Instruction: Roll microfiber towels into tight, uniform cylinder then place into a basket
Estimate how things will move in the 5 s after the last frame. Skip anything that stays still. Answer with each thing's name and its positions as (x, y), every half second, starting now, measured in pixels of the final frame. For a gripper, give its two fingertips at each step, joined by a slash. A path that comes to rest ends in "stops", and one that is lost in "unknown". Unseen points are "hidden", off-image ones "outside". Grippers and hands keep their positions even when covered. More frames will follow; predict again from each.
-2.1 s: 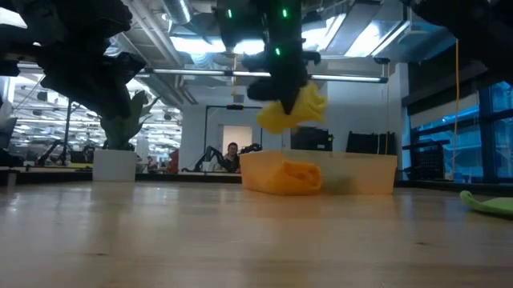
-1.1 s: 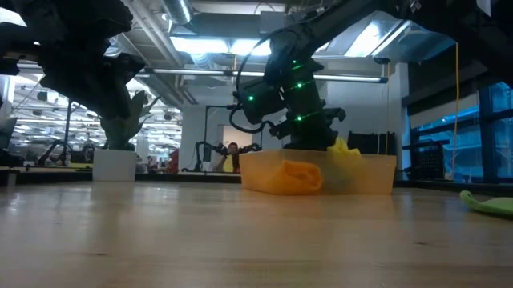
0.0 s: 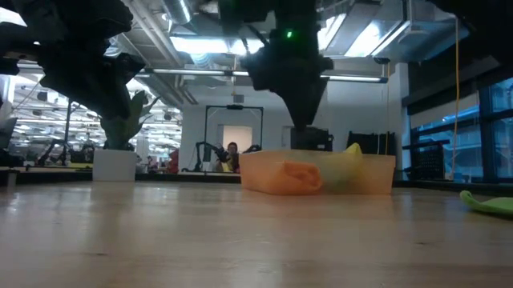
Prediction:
yellow towel: (343, 168) (343, 168) (336, 168) (331, 168) stops
translucent plastic basket: (317, 172) (317, 172) (311, 173) (307, 174) stops
rolled orange towel: (289, 178) (289, 178) (278, 177) (270, 177) stops
robot's left gripper: (125, 117)/(112, 118) (125, 117)/(112, 118) (125, 117)/(112, 118) (125, 117)/(112, 118) (124, 117)/(112, 118) (131, 104)/(119, 102) (163, 69)/(150, 66) (279, 54)/(270, 54) (381, 100)/(373, 111) outside (470, 155)/(477, 159)
robot's right gripper: (301, 133)/(310, 126) (318, 171)/(325, 162) (322, 187)/(326, 176) (307, 182)/(313, 173) (313, 147)/(318, 134) (322, 83)/(329, 76) (394, 77)/(404, 73) (465, 87)/(474, 84) (415, 35)/(424, 38) (428, 2)/(434, 12) (443, 5)/(446, 15)

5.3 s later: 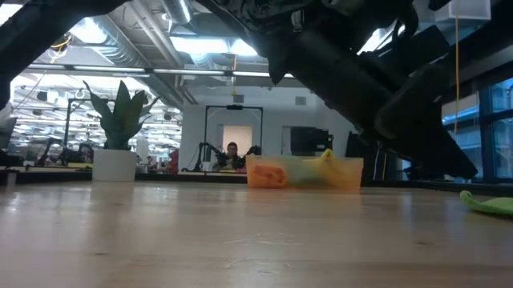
robot's left gripper: (456, 169)/(467, 171) (394, 163)/(404, 166) (443, 171)/(453, 171) (460, 172)/(475, 174) (463, 170)/(479, 171) (454, 171)/(470, 173) (448, 182)/(462, 186) (467, 184)/(483, 187) (459, 171)/(474, 173) (469, 195)/(486, 201) (458, 187)/(473, 194)
robot's right gripper: (429, 2)/(433, 11) outside/(458, 5) outside/(460, 3) outside/(459, 2) outside/(459, 1) outside outside outside outside outside outside

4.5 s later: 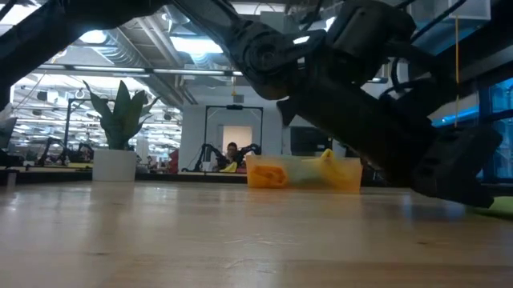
green towel: (497, 206) (496, 206) (490, 204) (474, 198) (429, 196) (386, 193) (378, 193) stops
robot's left gripper: (469, 195)/(486, 201) (458, 187)/(473, 194) (438, 201)/(446, 205) (395, 207)/(395, 207) (272, 204)/(272, 204) (211, 191)/(211, 191) (217, 189)/(212, 193) (224, 132)/(220, 136) (173, 49)/(169, 49) (70, 25)/(64, 24) outside
robot's right gripper: outside outside outside outside outside outside outside outside outside (413, 25)/(401, 50) (346, 194)/(344, 190)

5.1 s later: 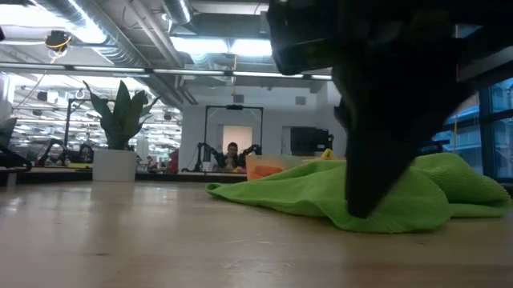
green towel: (379, 194) (379, 202) (381, 202) (381, 201) (380, 201) (379, 200) (379, 197) (383, 187) (386, 177) (390, 169) (391, 168)
robot's left gripper: outside outside outside outside outside outside outside (79, 38)/(75, 38) (145, 129)/(144, 136) (201, 169)/(201, 172) (188, 178)/(185, 181)
robot's right gripper: (357, 213)/(352, 207) (461, 232)/(415, 221) outside/(440, 136) (491, 206)/(413, 196) outside/(433, 224) outside/(460, 246) (468, 256)/(464, 253) (431, 190)/(428, 189) (424, 133)/(421, 133) (462, 131)/(459, 131) (480, 129)/(476, 129)

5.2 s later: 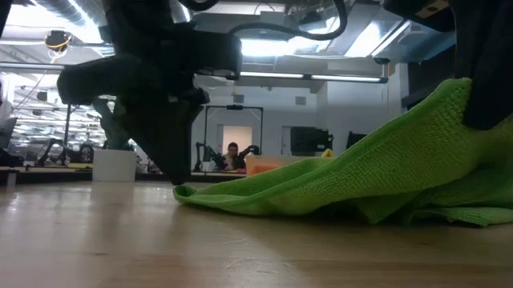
green towel: (391, 168) (390, 166) (388, 165) (385, 163) (356, 151) (274, 122) (229, 100) (239, 90) (251, 109) (253, 137) (254, 157)
robot's left gripper: (182, 178)/(178, 182) (187, 190)/(184, 196) (184, 186)/(182, 191) (182, 193)/(180, 198) (174, 153)/(174, 153) (170, 22)/(170, 22) outside outside outside outside outside
robot's right gripper: (480, 129)/(475, 129) (479, 129)/(475, 129) (479, 127)/(475, 127) (479, 127)/(474, 127) (432, 96)/(430, 95) outside outside outside (408, 34)/(407, 34) (504, 71)/(501, 73) outside

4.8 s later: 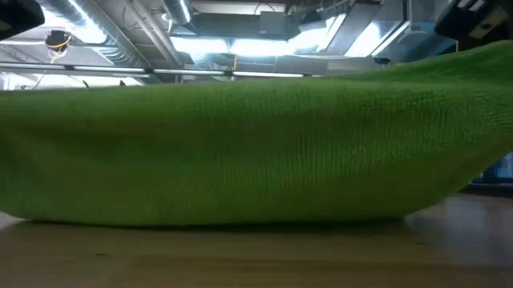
green towel: (255, 150) (253, 168) (260, 171) (265, 174) (264, 181) (263, 189) stops
robot's left gripper: outside (18, 104)/(18, 104) (134, 118)/(134, 118) (165, 124)/(165, 124) (171, 126)/(171, 130) (170, 123)/(172, 129) (155, 117)/(154, 122) (152, 152)/(152, 159) (162, 164)/(161, 171) (163, 168)/(162, 175) (147, 190)/(143, 197)
robot's right gripper: outside (419, 112)/(417, 113) (350, 125)/(351, 125) (340, 129)/(340, 128) (334, 136)/(336, 133) (333, 141)/(341, 134) (343, 147)/(349, 142) (322, 135)/(328, 136) (324, 172)/(329, 168) (339, 206)/(343, 198) (342, 213)/(346, 204)

